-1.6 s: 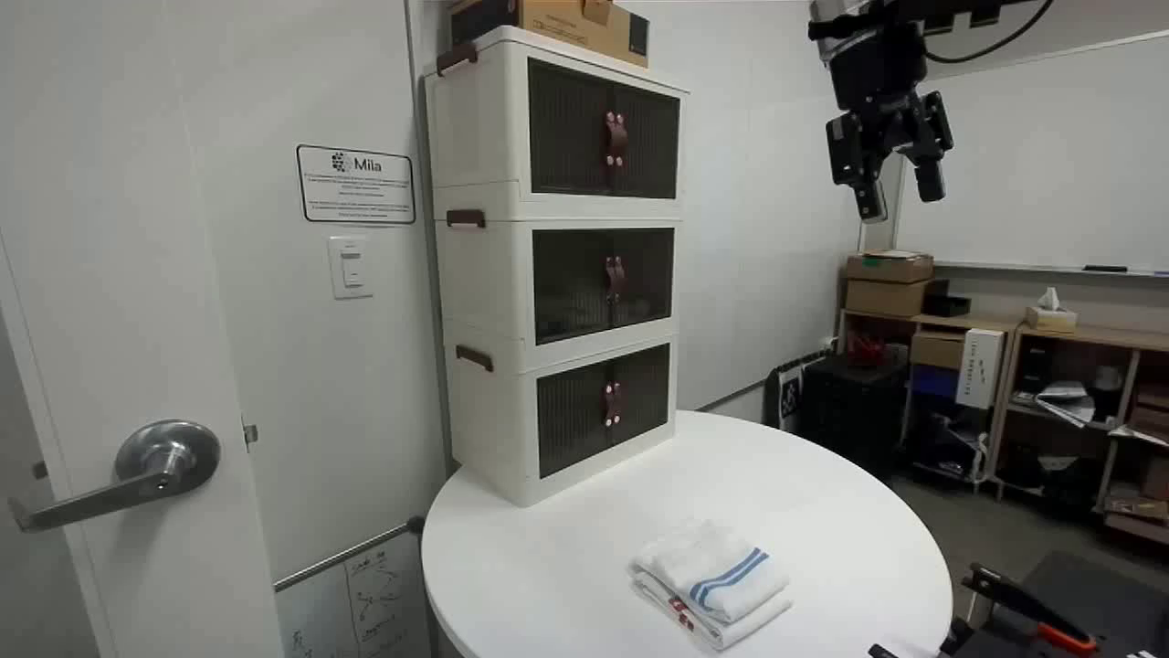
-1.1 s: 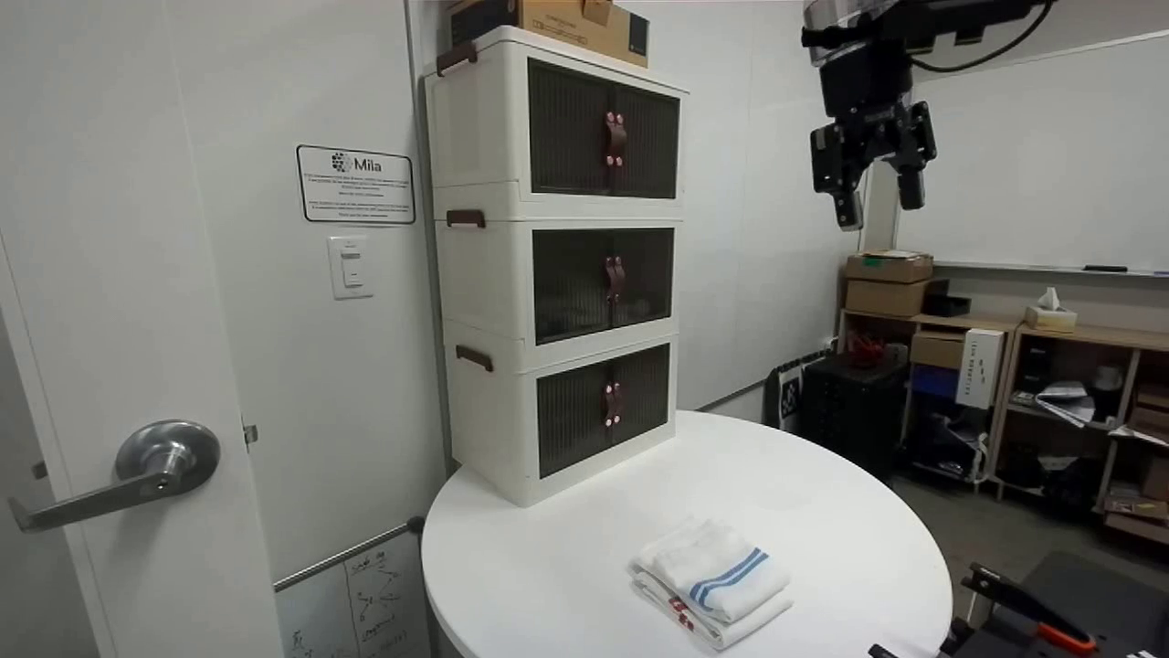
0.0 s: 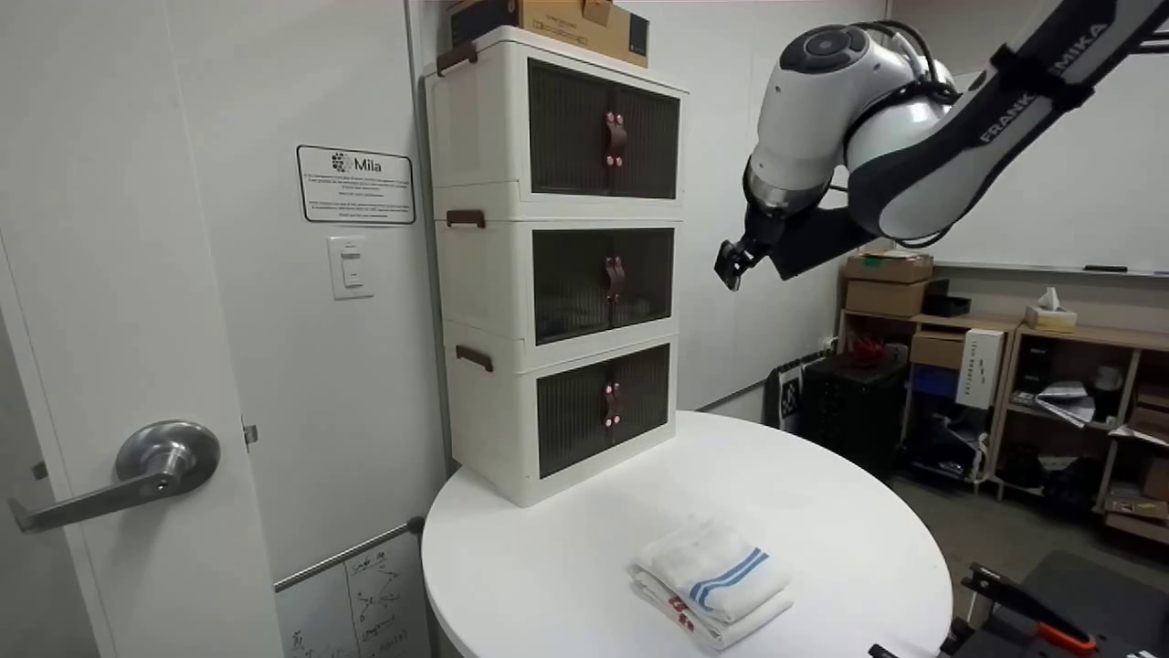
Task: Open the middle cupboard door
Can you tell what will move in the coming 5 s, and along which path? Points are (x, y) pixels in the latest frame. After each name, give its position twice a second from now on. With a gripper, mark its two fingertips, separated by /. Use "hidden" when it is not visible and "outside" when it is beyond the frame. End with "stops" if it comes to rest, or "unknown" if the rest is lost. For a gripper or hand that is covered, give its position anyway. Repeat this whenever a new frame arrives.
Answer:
gripper: (779, 262)/(730, 285) (730, 207)/(680, 225) (722, 200)/(672, 216) (716, 212)/(667, 232) (713, 235)/(668, 258) (686, 282)/(643, 301) (653, 272)/(611, 288) (646, 270)/(605, 285) (642, 271)/(601, 284) (628, 277)/(606, 284) (611, 282)/(610, 283)

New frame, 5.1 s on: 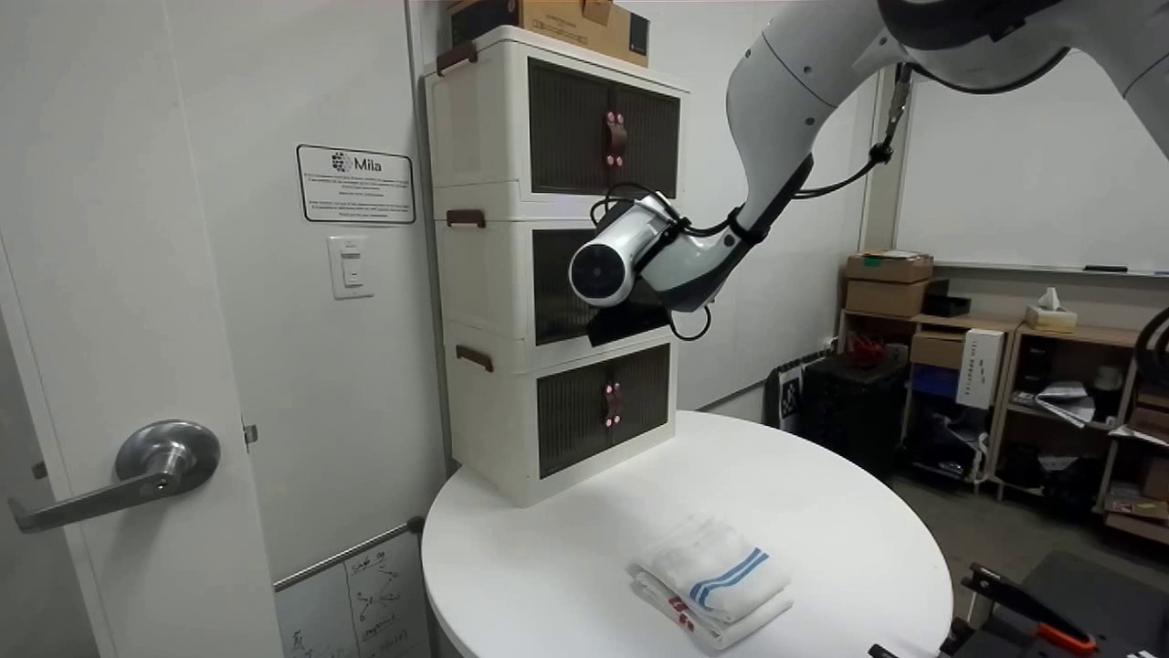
gripper: (611, 282)/(610, 283) (623, 285)/(622, 286) (634, 290)/(627, 291) (631, 291)/(594, 297) (619, 243)/(571, 250) (638, 226)/(593, 235) (628, 165)/(582, 175) (617, 80)/(574, 96) (609, 99)/(567, 114) (598, 152)/(563, 161) (638, 197)/(614, 210)

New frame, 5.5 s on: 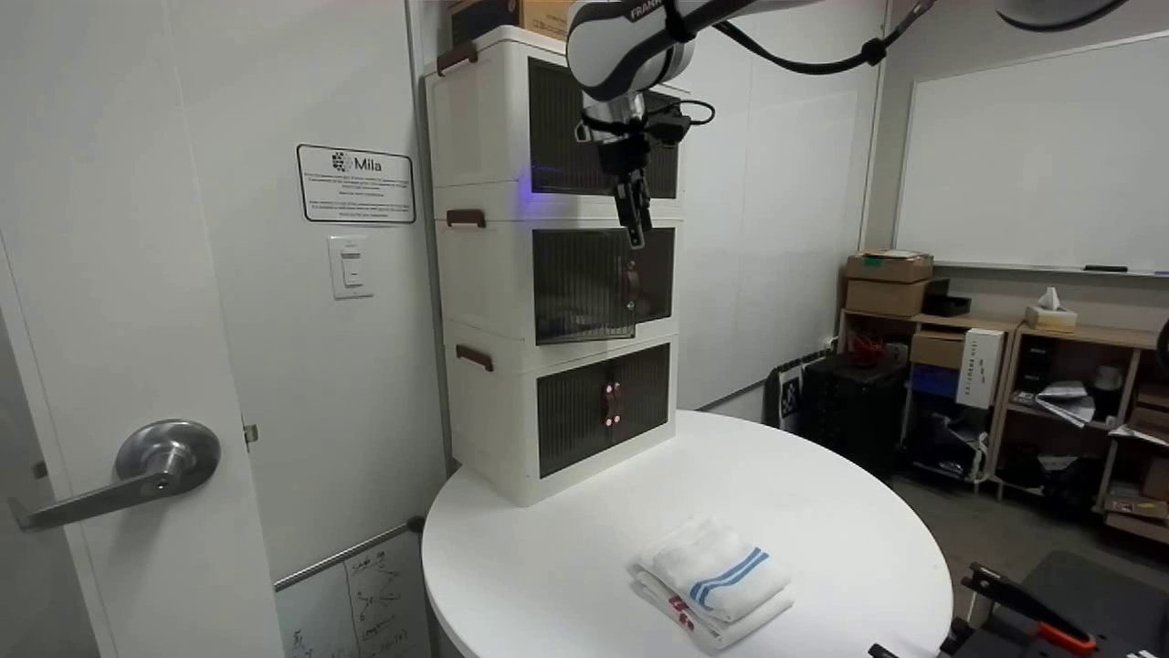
gripper: (648, 231)/(640, 248) (633, 222)/(633, 242) (620, 232)/(622, 253) (596, 245)/(597, 265) (591, 234)/(577, 256) (600, 249)/(575, 271) (589, 250)/(550, 266) (576, 246)/(531, 259) (615, 145)/(573, 144) (672, 137)/(644, 140) (682, 201)/(655, 210)

